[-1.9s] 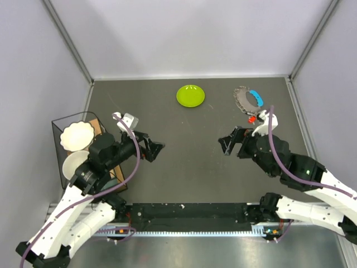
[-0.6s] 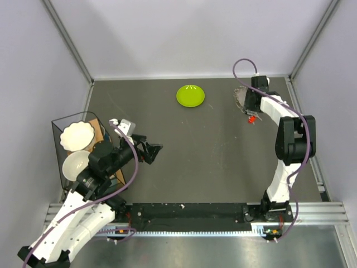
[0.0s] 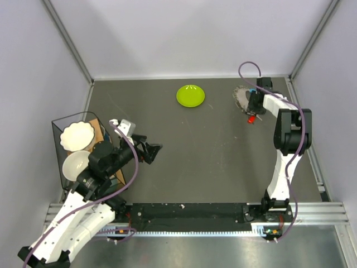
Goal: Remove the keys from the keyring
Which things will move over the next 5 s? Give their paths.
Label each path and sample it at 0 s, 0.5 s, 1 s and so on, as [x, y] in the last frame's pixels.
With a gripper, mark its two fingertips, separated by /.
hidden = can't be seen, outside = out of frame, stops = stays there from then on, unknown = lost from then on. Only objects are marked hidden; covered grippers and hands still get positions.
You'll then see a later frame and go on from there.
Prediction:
metal keyring holder with blue handle and tagged keys: [247, 102] [243, 102] [222, 126] [211, 146] [206, 154] [203, 150] [201, 147] [193, 146] [190, 146] [192, 144] [186, 144]
robot's left gripper: [147, 137]/[161, 144] [145, 136]/[158, 141] [150, 137]/[162, 143] [171, 133]/[180, 150] [195, 138]/[201, 159] [206, 140]/[213, 157] [204, 147]/[204, 148] [195, 146]/[195, 147] [192, 145]/[193, 146] [194, 143]/[195, 144] [185, 143]/[186, 143]
robot's right gripper: [250, 112]/[256, 114] [250, 115]/[250, 115] [234, 134]/[234, 134] [225, 143]/[225, 143] [222, 141]/[222, 141] [222, 137]/[222, 137] [222, 139]/[223, 140] [223, 137]/[229, 133] [200, 146]/[208, 138] [204, 138]/[212, 134] [208, 148]/[219, 139]

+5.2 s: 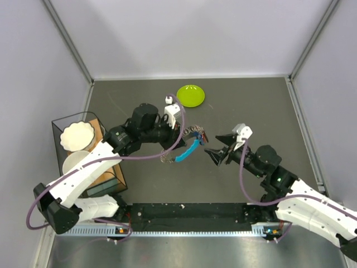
metal keyring holder with blue handle and tagged keys: [184, 143] [185, 135] [186, 137] [188, 139] [192, 134] [196, 130] [195, 130] [195, 131] [190, 122] [185, 112] [182, 107]
robot's left gripper: [185, 143]/[186, 143] [187, 131]/[188, 131] [191, 134]/[191, 134] [183, 133]/[191, 132] [158, 106]/[172, 116] [176, 126]/[182, 139] [184, 135]/[186, 142] [187, 141]/[187, 141] [186, 128]/[186, 128] [181, 119]/[181, 119] [178, 119]/[178, 119]
robot's right gripper: [205, 148]/[215, 137] [194, 154]/[204, 138] [191, 147]/[198, 135] [193, 136]/[193, 136] [207, 121]/[207, 121] [198, 136]/[198, 136] [196, 138]/[196, 138] [195, 138]/[195, 136] [202, 147]/[206, 135] [194, 147]/[200, 134] [186, 142]/[193, 129]

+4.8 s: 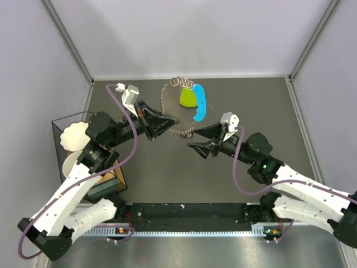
robot's right gripper: [188, 143]/[194, 131] [186, 138]/[191, 131] [187, 136]/[192, 129] [186, 136]/[191, 128] [182, 138]/[188, 129] [180, 134]/[185, 127] [183, 132]/[186, 128] [185, 133]/[185, 133] [187, 136]/[188, 136] [180, 138]/[183, 134] [179, 137]/[181, 133]

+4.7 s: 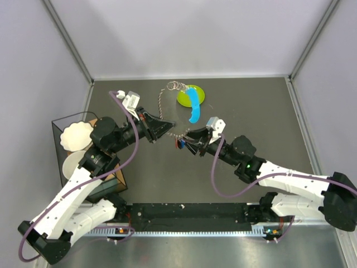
metal keyring holder with blue handle and tagged keys: [178, 109] [179, 114] [180, 119] [182, 128] [184, 141] [182, 156] [180, 166] [183, 168] [185, 170] [191, 170] [196, 171]
robot's left gripper: [175, 122]/[175, 122] [175, 123]/[176, 123] [174, 128]/[174, 128] [169, 131]/[174, 133] [166, 136]/[172, 140] [178, 144]/[180, 152] [181, 150]/[181, 159] [188, 153]/[187, 162] [187, 151]/[187, 160] [188, 153]/[188, 162] [192, 157]/[192, 165]
robot's right gripper: [179, 139]/[183, 133] [180, 135]/[180, 135] [188, 139]/[188, 139] [195, 139]/[195, 139] [198, 147]/[198, 147] [194, 150]/[194, 150] [190, 158]/[190, 158] [189, 157]/[189, 157] [188, 158]/[188, 158] [192, 153]/[192, 153] [200, 159]/[200, 159]

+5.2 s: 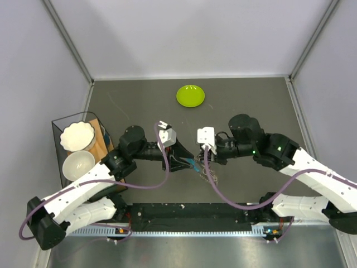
metal keyring holder with blue handle and tagged keys: [202, 170] [199, 167] [197, 163] [199, 159] [196, 159] [193, 159] [191, 158] [191, 158] [190, 160] [188, 161] [186, 162]
robot's left gripper: [194, 158]/[194, 166] [195, 160]/[195, 169] [195, 152]/[196, 160] [197, 147]/[198, 155] [197, 148]/[197, 155] [198, 145]/[198, 152] [198, 144]/[198, 151] [199, 146]/[198, 153] [199, 148]/[198, 151] [198, 146]/[198, 146] [198, 141]/[198, 141]
robot's right gripper: [198, 157]/[198, 157] [200, 163]/[200, 163] [204, 147]/[204, 147] [203, 139]/[203, 139] [200, 139]/[200, 139] [199, 140]/[199, 140] [198, 141]/[198, 141] [197, 140]/[197, 140] [196, 141]/[196, 141] [198, 141]/[198, 141] [199, 139]/[199, 139]

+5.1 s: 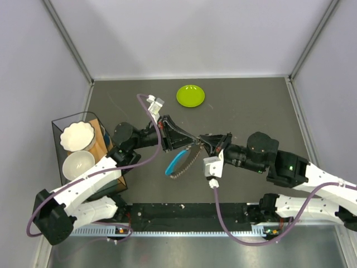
metal keyring holder with blue handle and tagged keys: [185, 160] [182, 156] [186, 153] [189, 149] [186, 153] [187, 154] [188, 155] [195, 152] [194, 154] stops
robot's left gripper: [197, 138]/[197, 138] [193, 134]/[193, 134] [191, 130]/[191, 130] [191, 129]/[191, 129] [191, 129]/[191, 129] [193, 131]/[193, 131] [195, 133]/[195, 133] [197, 135]/[197, 135] [197, 136]/[197, 136] stops

